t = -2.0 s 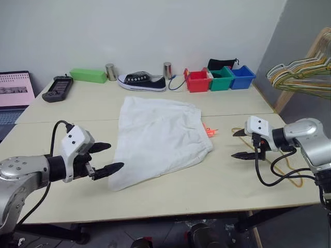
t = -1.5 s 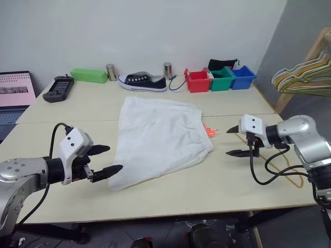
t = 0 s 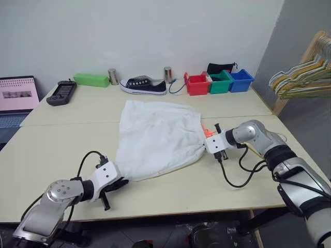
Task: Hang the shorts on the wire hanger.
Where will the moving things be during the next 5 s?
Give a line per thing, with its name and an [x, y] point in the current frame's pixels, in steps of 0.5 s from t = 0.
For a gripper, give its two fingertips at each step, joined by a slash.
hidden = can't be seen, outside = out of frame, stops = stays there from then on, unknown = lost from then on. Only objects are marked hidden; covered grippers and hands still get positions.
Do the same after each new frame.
white shorts with orange drawstring: [158, 138] [160, 161] [160, 163] [159, 163] [143, 168] [136, 170] [136, 171] [136, 171] stops
yellow wire hanger: [270, 154] [274, 154] [275, 155] [274, 154] [251, 143] [244, 141] [243, 141] [249, 136] [211, 122] [174, 108] [166, 105]
left gripper: [129, 181]/[127, 179] [107, 207]/[104, 205] [107, 208]/[106, 194] [160, 166]/[155, 139] [209, 161]/[204, 136] [216, 165]/[210, 141] [214, 162]/[209, 138] [204, 153]/[199, 131] [178, 137]/[174, 116] [152, 121]/[148, 102] [146, 124]/[145, 111]
right gripper: [203, 146]/[202, 144] [207, 191]/[206, 185] [217, 203]/[209, 187] [223, 164]/[229, 144] [268, 159]/[279, 145] [264, 156]/[278, 148] [262, 153]/[264, 151] [260, 153]/[261, 151] [232, 130]/[233, 128] [205, 107]/[205, 105] [198, 101]/[199, 99]

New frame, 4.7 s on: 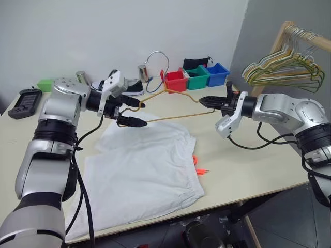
white shorts with orange drawstring: [139, 171] [138, 171] [138, 170] [140, 169] [142, 167] [142, 167] [142, 167] [143, 167] [147, 166] [152, 165] [157, 163]
yellow wire hanger: [166, 105] [166, 105] [166, 105] [174, 105] [183, 108] [190, 115] [191, 113] [213, 123] [247, 147] [250, 171] [253, 182]
left gripper: [147, 124]/[146, 106] [146, 125]/[145, 114] [144, 125]/[144, 123] [151, 119]/[150, 116] [158, 114]/[158, 111] [164, 115]/[164, 112] [165, 113]/[165, 107] [166, 126]/[163, 111] [160, 172]/[152, 147] [161, 174]/[150, 150] [160, 175]/[149, 150]
right gripper: [199, 101]/[199, 99] [198, 101]/[199, 99] [198, 101]/[199, 99] [205, 110]/[209, 101] [212, 115]/[219, 103] [215, 116]/[217, 107] [213, 115]/[213, 112] [228, 138]/[228, 135] [261, 189]/[262, 187] [258, 215]/[259, 213] [258, 228]/[258, 226]

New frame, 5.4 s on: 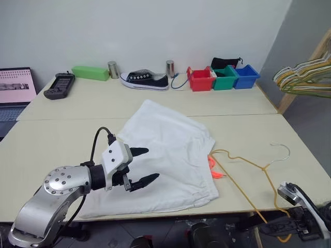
white shorts with orange drawstring: [159, 161] [159, 161] [156, 160] [154, 159] [149, 160] [145, 162] stops
yellow wire hanger: [255, 184] [251, 190] [245, 190] [237, 187] [230, 184] [227, 184] [241, 192] [241, 181] [247, 177] [245, 182] [244, 183]
right gripper: [259, 231]/[260, 229] [257, 240]/[258, 238] [252, 241]/[252, 239] [245, 237]/[246, 235] [242, 230]/[242, 228] [244, 227]/[244, 225] [265, 242]/[265, 240] [261, 229]/[261, 227] [269, 224]/[269, 221] [270, 232]/[271, 230] [268, 233]/[269, 231]

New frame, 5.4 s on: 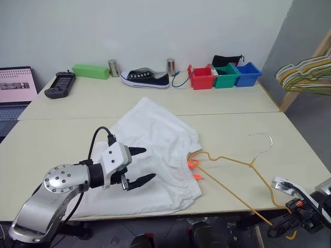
white shorts with orange drawstring: [144, 162] [144, 162] [144, 161] [145, 161] [147, 160] [151, 146] [147, 142] [139, 143] [132, 143] [131, 144] [131, 147]
yellow wire hanger: [243, 183] [234, 183] [227, 182] [219, 175] [212, 153] [206, 118] [189, 109] [170, 105] [151, 102] [151, 107] [154, 113]
left gripper: [156, 174]/[146, 150] [156, 175]/[146, 150] [155, 176]/[146, 151] [155, 177]/[146, 151] [154, 175]/[145, 149] [154, 171]/[145, 146] [147, 145]/[140, 124] [140, 124]/[137, 108] [133, 103]/[134, 91] [135, 105]/[135, 100] [128, 113]/[128, 111]
right gripper: [267, 234]/[267, 232] [255, 234]/[256, 232] [244, 232]/[245, 230] [231, 218]/[231, 216] [213, 189]/[213, 187] [204, 154]/[204, 152] [198, 139]/[199, 137] [189, 128]/[189, 126] [179, 117]/[180, 114] [181, 122]/[183, 112] [192, 127]/[199, 111]

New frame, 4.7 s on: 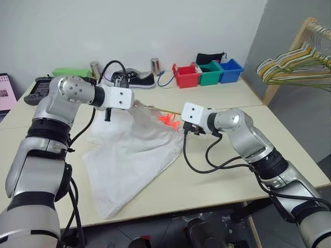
white shorts with orange drawstring: [130, 144] [131, 147] [132, 146] [135, 146] [138, 148] [141, 151] [142, 152] [143, 152] [145, 152] [146, 151] [152, 149]
yellow wire hanger: [152, 109] [151, 110] [147, 107] [149, 109] [148, 112] [145, 125] [145, 128] [142, 127] [140, 129] [142, 129] [150, 130]
left gripper: [136, 105]/[136, 103] [125, 115]/[125, 112] [120, 120]/[119, 117] [121, 122]/[120, 120] [123, 127]/[122, 125] [124, 139]/[123, 137] [124, 139]/[123, 138] [123, 138]/[122, 136] [121, 139]/[121, 137] [124, 139]/[124, 136] [132, 137]/[131, 135]
right gripper: [181, 123]/[184, 111] [191, 137]/[198, 120] [181, 146]/[190, 131] [173, 139]/[180, 131] [182, 135]/[183, 133] [189, 129]/[190, 127] [191, 128]/[192, 125] [191, 128]/[192, 126] [190, 128]/[191, 125] [185, 127]/[186, 125] [183, 127]/[183, 125]

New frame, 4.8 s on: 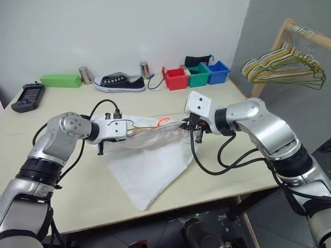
white shorts with orange drawstring: [147, 149] [158, 148] [158, 148] [168, 144] [172, 143] [173, 144] [173, 143] [172, 142] [173, 140] [222, 132] [267, 124]
yellow wire hanger: [143, 130] [160, 131] [156, 130] [165, 128] [170, 127] [171, 129] [172, 127] [177, 121] [189, 113] [251, 109] [309, 103]
left gripper: [127, 138]/[126, 136] [139, 135]/[139, 133] [134, 136]/[134, 134] [145, 131]/[145, 129] [150, 129]/[150, 127] [152, 130]/[152, 127] [152, 129]/[152, 125] [146, 126]/[144, 111] [149, 121]/[143, 96] [208, 108]/[197, 82] [258, 95]/[243, 70]
right gripper: [179, 128]/[180, 126] [188, 126]/[189, 123] [190, 127]/[190, 125] [194, 132]/[195, 124] [197, 136]/[197, 125] [194, 132]/[194, 128] [194, 130]/[194, 127] [198, 134]/[199, 132] [207, 141]/[208, 138] [254, 136]/[255, 134] [298, 129]/[299, 128]

